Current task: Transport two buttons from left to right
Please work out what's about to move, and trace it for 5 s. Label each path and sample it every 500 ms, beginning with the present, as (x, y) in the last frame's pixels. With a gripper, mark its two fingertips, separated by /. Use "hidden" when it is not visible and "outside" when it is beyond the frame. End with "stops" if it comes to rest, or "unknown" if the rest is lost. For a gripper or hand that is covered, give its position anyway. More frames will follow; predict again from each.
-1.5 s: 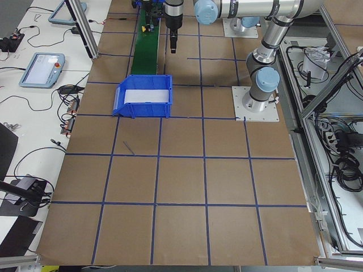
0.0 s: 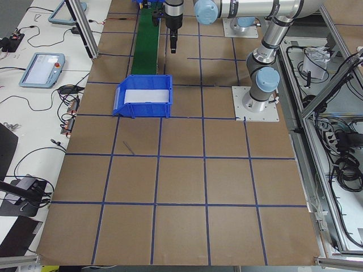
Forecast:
robot's right gripper: (147, 10)/(147, 6) outside outside outside outside outside outside outside outside outside outside

